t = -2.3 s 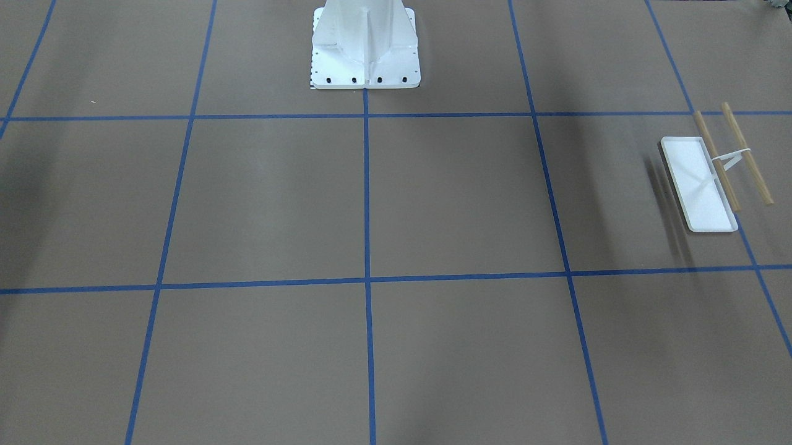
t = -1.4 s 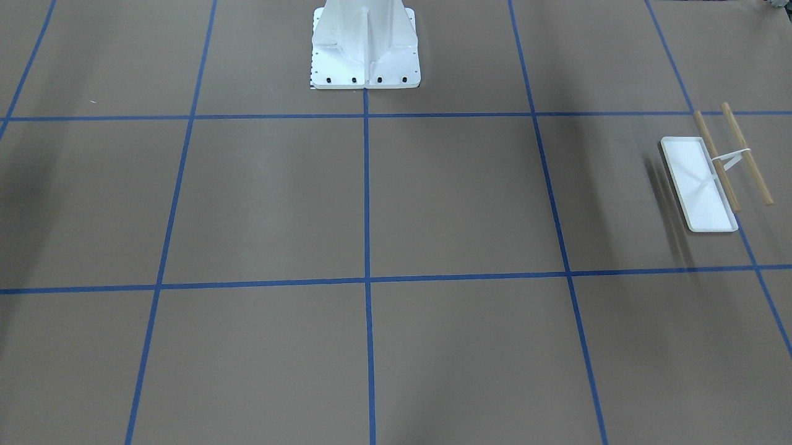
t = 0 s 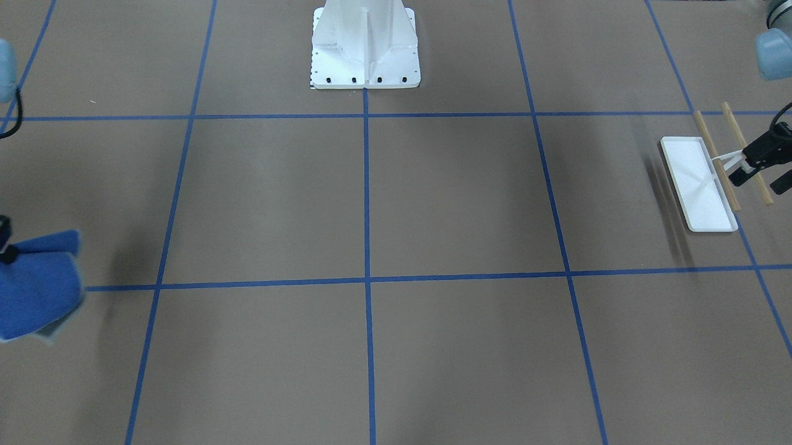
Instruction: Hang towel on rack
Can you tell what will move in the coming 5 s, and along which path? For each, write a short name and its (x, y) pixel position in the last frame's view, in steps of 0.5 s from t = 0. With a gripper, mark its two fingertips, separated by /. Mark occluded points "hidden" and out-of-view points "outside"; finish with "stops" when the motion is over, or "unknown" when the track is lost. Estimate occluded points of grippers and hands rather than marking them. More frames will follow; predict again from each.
blue and grey towel: (36, 286) (143, 244) (241, 210) (303, 196) (342, 184) (376, 167) (397, 154) (405, 148) (409, 136) (408, 132) (453, 160)
left gripper: (9, 261)/(15, 256) (123, 218)/(129, 213) (228, 181)/(234, 176) (294, 165)/(301, 160) (336, 152)/(343, 148) (373, 134)/(380, 129) (395, 120)/(403, 115) (405, 114)/(413, 109) (409, 103)/(418, 97) (405, 99)/(414, 94) (381, 92)/(401, 85)
right gripper: (734, 182)/(775, 190) (670, 185)/(706, 189) (599, 184)/(628, 182) (533, 168)/(549, 156) (505, 151)/(512, 126) (484, 143)/(487, 113) (470, 136)/(469, 108) (458, 125)/(453, 103) (457, 112)/(457, 102) (453, 112)/(455, 105) (498, 124)/(500, 117)

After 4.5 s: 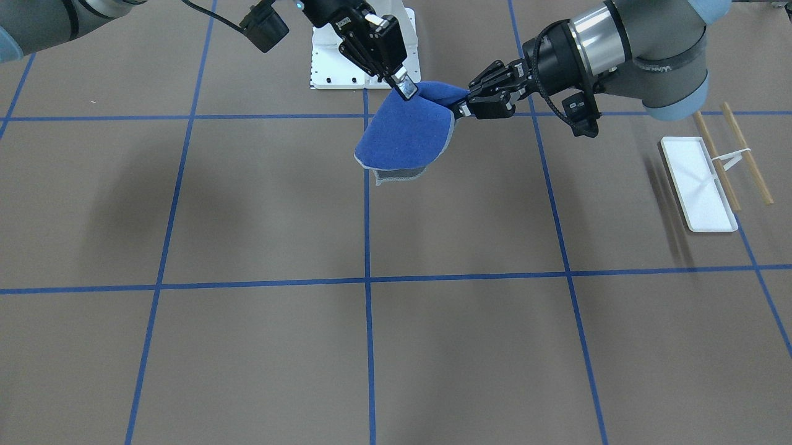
blue and grey towel: (407, 131) (452, 159) (496, 187) (583, 218) (655, 229) (701, 225) (702, 194) (704, 166) (723, 166) (740, 166) (738, 166)
left gripper: (406, 99)/(415, 94) (382, 92)/(401, 85) (358, 85)/(388, 76) (344, 95)/(375, 83) (330, 106)/(364, 94) (307, 117)/(341, 106) (266, 128)/(301, 121) (225, 138)/(260, 135) (171, 138)/(213, 138) (132, 138)/(179, 141) (130, 139)/(178, 141)
right gripper: (452, 111)/(454, 105) (497, 123)/(499, 117) (542, 136)/(543, 128) (614, 172)/(616, 167) (694, 201)/(696, 200) (744, 208)/(748, 209) (745, 177)/(749, 179) (746, 148)/(750, 151) outside outside outside

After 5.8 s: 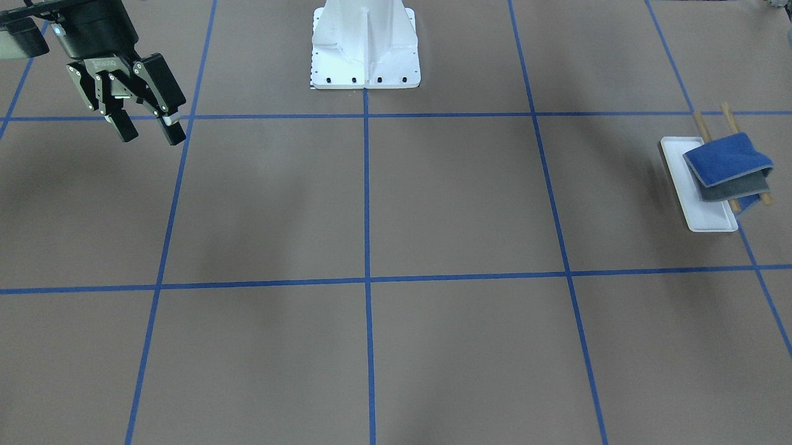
left gripper: (129, 140)/(177, 142) (65, 143)/(123, 149) (2, 146)/(68, 156) outside outside outside outside outside outside outside outside

